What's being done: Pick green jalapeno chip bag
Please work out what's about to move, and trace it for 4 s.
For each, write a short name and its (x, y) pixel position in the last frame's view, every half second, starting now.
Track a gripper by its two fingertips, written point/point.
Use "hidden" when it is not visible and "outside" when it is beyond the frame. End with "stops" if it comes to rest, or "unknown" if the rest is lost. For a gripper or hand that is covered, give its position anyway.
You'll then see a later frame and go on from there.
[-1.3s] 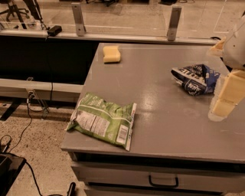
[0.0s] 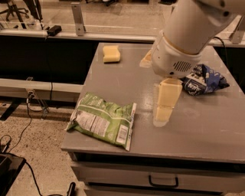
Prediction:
green jalapeno chip bag: (103, 120) (103, 120) (103, 120) (103, 119) (102, 118) (102, 120) (102, 121) (107, 116) (118, 101)
robot gripper with yellow fingers: (160, 124)/(141, 64) (140, 134)/(128, 75) (119, 145)/(115, 85) (104, 151)/(104, 94) (99, 147)/(100, 100) (98, 139)/(99, 109) (97, 131)/(98, 118) (99, 125)/(101, 113) (109, 108)/(108, 98)

